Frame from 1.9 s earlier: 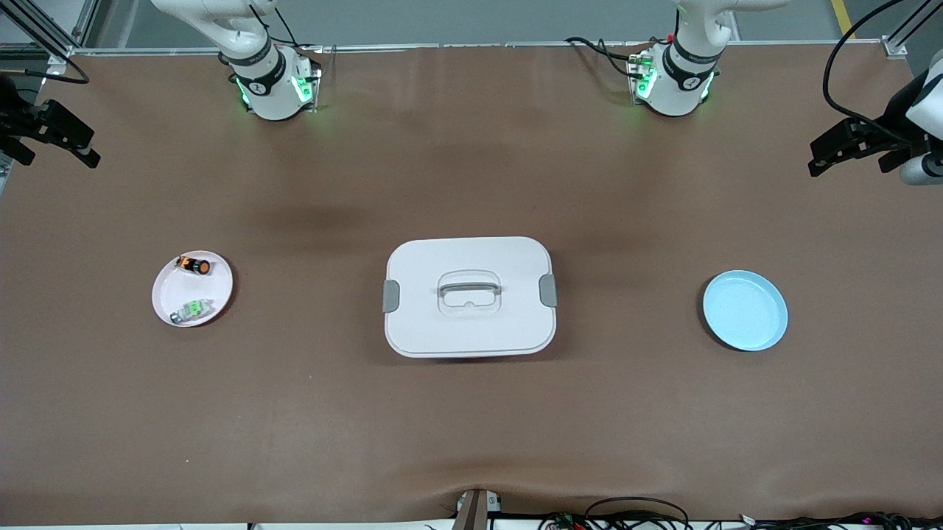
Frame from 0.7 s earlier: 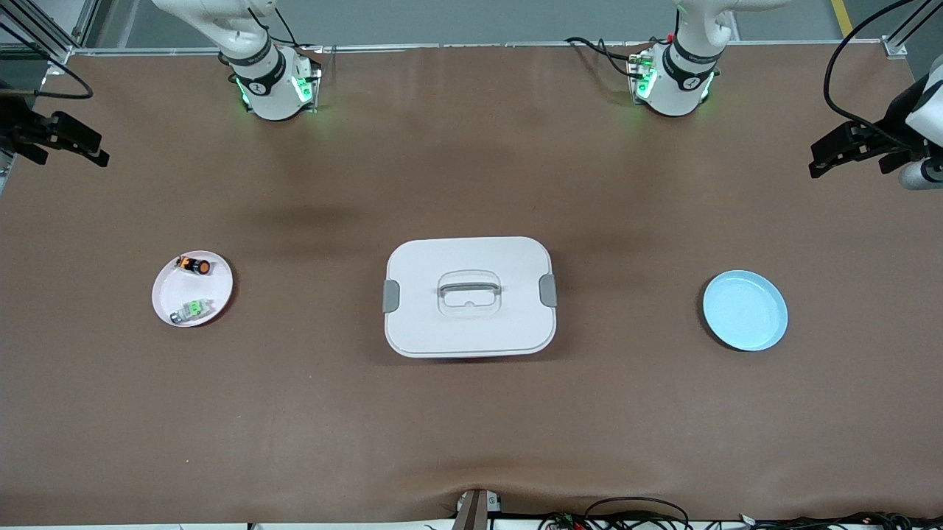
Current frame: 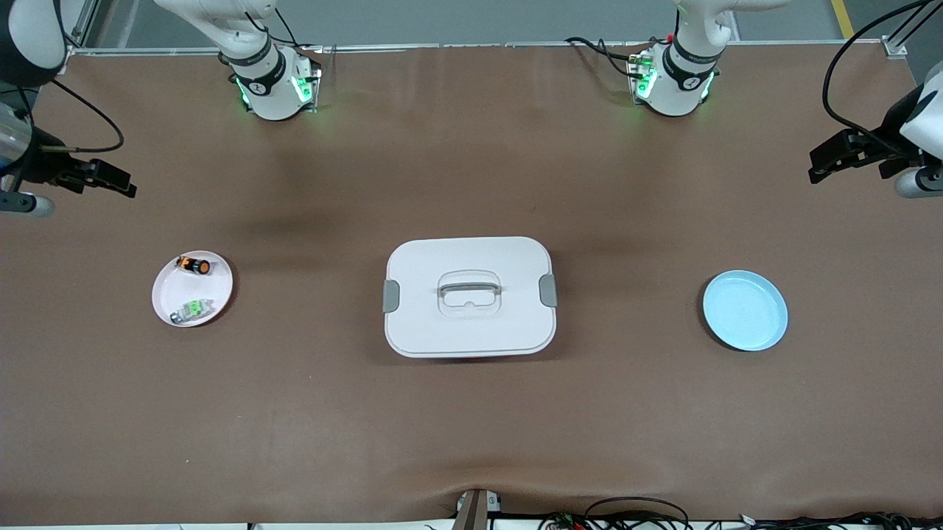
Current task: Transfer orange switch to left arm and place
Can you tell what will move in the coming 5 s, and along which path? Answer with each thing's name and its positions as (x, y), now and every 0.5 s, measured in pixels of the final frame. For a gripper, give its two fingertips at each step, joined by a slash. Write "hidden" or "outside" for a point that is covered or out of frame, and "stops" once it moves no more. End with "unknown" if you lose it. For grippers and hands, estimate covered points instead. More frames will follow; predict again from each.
orange and black switch: (193, 265) (193, 265) (193, 265) (193, 265) (193, 265) (193, 265) (193, 265) (193, 265) (192, 265) (185, 255) (180, 228)
robot's right gripper: (84, 188)/(132, 192) (111, 212)/(153, 215) (130, 233)/(170, 236) (152, 245)/(189, 249) (170, 251)/(203, 257) (173, 255)/(205, 261) (177, 257)/(210, 261) (180, 261)/(205, 263) (179, 263)/(205, 264) (168, 254)/(195, 253) (154, 227)/(184, 224)

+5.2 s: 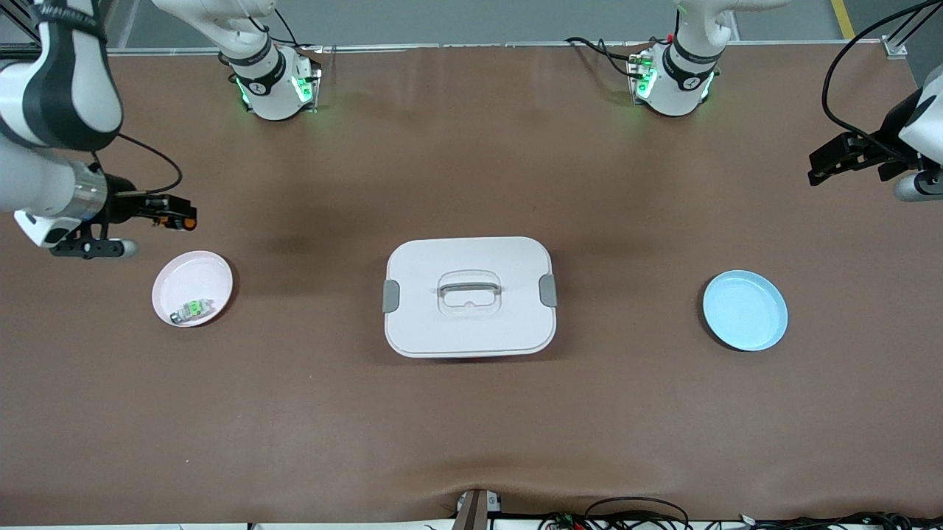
orange and black switch: (178, 219) (247, 187) (346, 155) (410, 160) (473, 165) (523, 173) (548, 181) stops
robot's left gripper: (814, 180)/(878, 176) (814, 180)/(879, 176) (816, 180)/(880, 176) (816, 180)/(881, 176) (814, 180)/(879, 176) (752, 176)/(807, 183) (661, 171)/(712, 185) (597, 166)/(641, 178) (563, 155)/(607, 168) (551, 161)/(594, 172) (540, 169)/(576, 178)
robot's right gripper: (161, 213)/(194, 213) (225, 176)/(262, 186) (326, 140)/(359, 156) (406, 141)/(433, 162) (470, 145)/(489, 173) (530, 157)/(538, 193) (559, 160)/(563, 198) stops

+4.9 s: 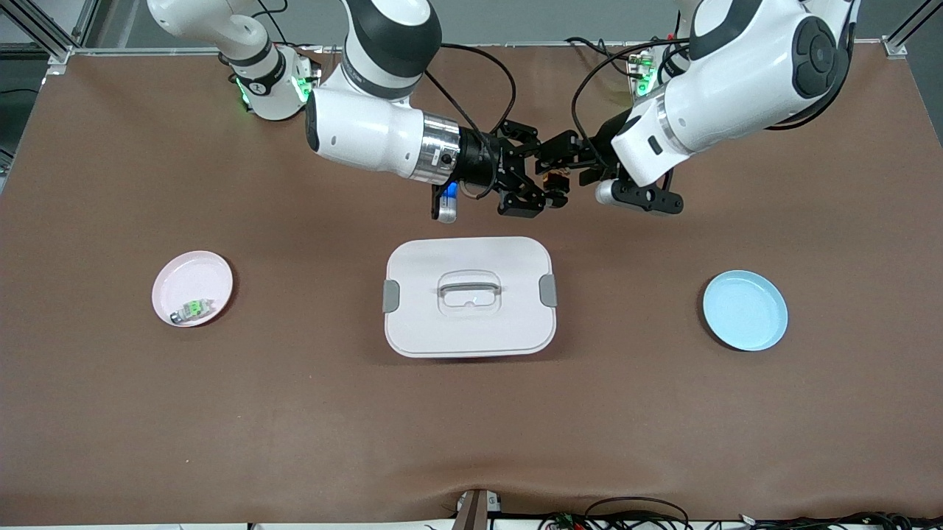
orange and black switch: (554, 180) (556, 180) (558, 182) (612, 218) (673, 255) (730, 279) (768, 296) (771, 308) (765, 313) (746, 312) (747, 311)
robot's left gripper: (540, 167)/(580, 177) (541, 173)/(560, 178) (543, 174)/(562, 179) (595, 205)/(615, 209) (666, 242)/(686, 247) (726, 268)/(746, 277) (767, 282)/(782, 297) (774, 299)/(781, 316) (770, 307)/(773, 325) (750, 307)/(751, 324) (755, 303)/(758, 324)
robot's right gripper: (562, 161)/(566, 200) (562, 161)/(566, 200) (564, 162)/(568, 200) (559, 159)/(564, 210) (531, 160)/(540, 212) (471, 143)/(488, 187) (403, 128)/(433, 160) (323, 138)/(362, 159) (209, 160)/(254, 171) (117, 180)/(164, 183) (75, 183)/(127, 183)

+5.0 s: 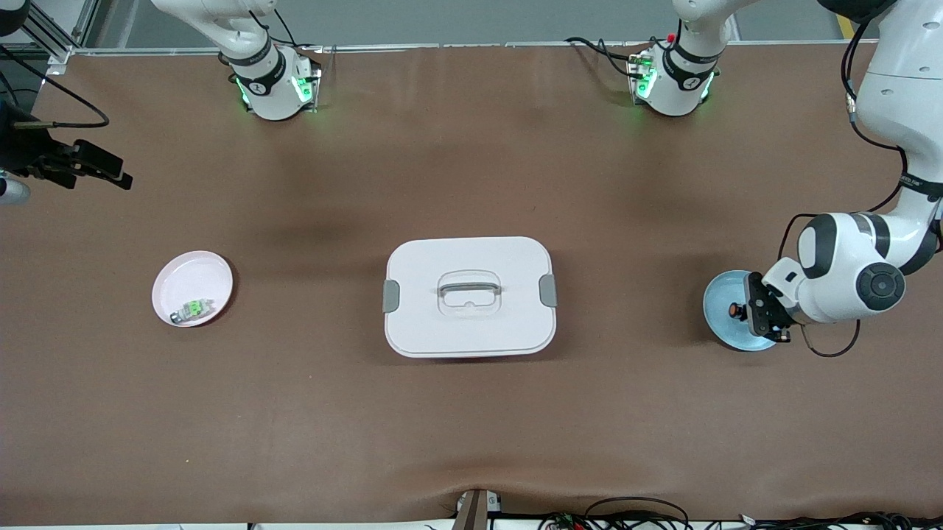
robot's left gripper: (754, 304)/(756, 323) (770, 294)/(783, 333) (777, 276)/(813, 306) (777, 280)/(822, 291) (750, 291)/(794, 286) (790, 292)/(842, 289) (807, 282)/(862, 279) (830, 258)/(891, 251) (841, 223)/(905, 215) (856, 194)/(918, 187) (816, 186)/(879, 186)
robot's right gripper: (78, 183)/(129, 184) (42, 179)/(99, 180) (16, 175)/(77, 177) stops

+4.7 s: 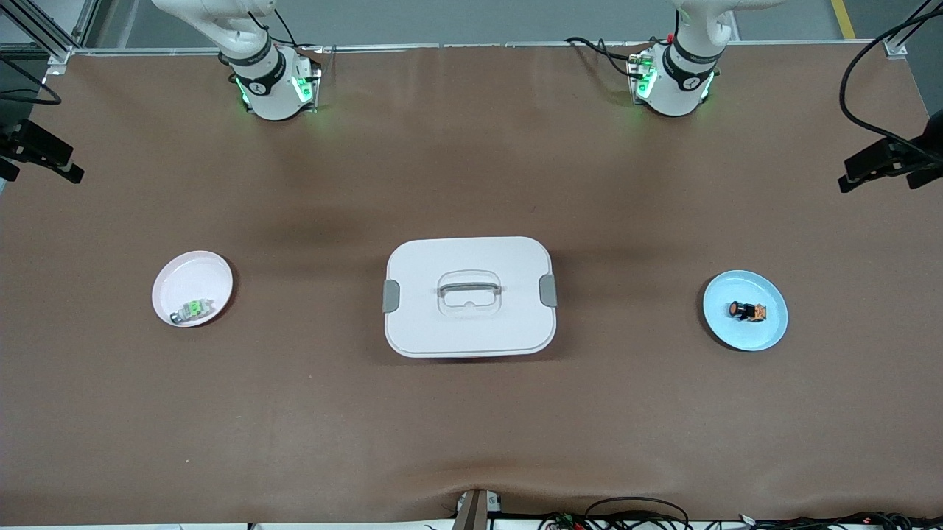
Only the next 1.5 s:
robot's left gripper: (842, 187)/(905, 184) (802, 184)/(864, 186) (788, 176)/(850, 180) (793, 175)/(855, 179)

